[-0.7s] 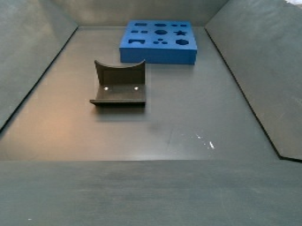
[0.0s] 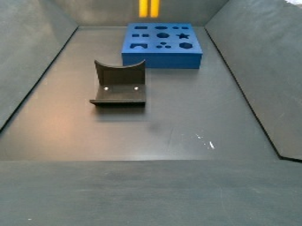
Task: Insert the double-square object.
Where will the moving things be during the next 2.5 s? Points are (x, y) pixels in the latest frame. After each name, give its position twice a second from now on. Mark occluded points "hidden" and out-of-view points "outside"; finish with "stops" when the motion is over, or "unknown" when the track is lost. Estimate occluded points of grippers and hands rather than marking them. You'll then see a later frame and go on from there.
yellow double-square peg: (149, 8) (140, 11) (136, 14) (141, 16) stops

